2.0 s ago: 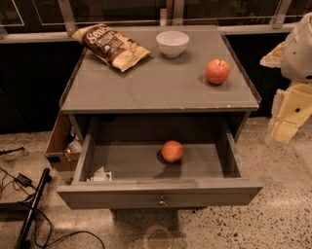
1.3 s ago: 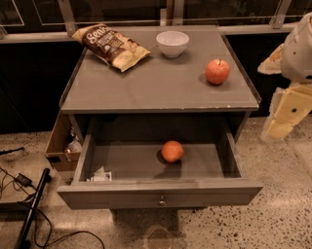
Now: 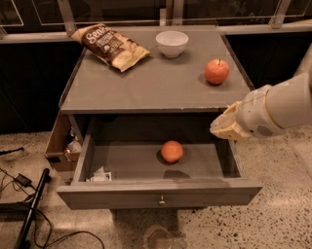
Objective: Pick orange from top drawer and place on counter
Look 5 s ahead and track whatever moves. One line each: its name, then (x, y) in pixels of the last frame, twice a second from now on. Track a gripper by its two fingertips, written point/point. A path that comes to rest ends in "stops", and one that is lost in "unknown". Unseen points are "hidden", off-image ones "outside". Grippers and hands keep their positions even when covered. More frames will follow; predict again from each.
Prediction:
robot gripper: (211, 131)/(212, 126) (209, 131)/(210, 126) (206, 145)/(207, 141) (198, 151)/(199, 146) (190, 152)/(191, 148) (183, 164)/(194, 137) (176, 176)/(197, 126) (172, 169)/(190, 131) (169, 168)/(189, 132) (165, 169)/(185, 133) (160, 170)/(180, 135)

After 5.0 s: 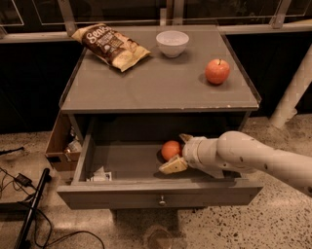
orange: (172, 151) (169, 152) (166, 154) (165, 155) (165, 155) (164, 147) (162, 148) (163, 133) (164, 119) (162, 104) (160, 89)
robot gripper: (160, 170)/(180, 135) (157, 170)/(173, 140) (157, 167)/(169, 143) (157, 166)/(168, 143) (156, 167)/(168, 143) (157, 161)/(166, 135) (156, 163)/(163, 135) (157, 149)/(165, 120) (158, 136)/(166, 105) (155, 120)/(164, 90) (153, 105)/(161, 75)

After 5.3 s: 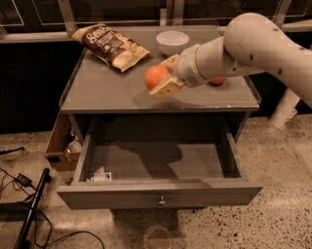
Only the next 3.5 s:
orange: (158, 79) (157, 74) stops
robot gripper: (151, 95)/(160, 65) (150, 89)/(159, 61) (148, 86)/(158, 59) stops

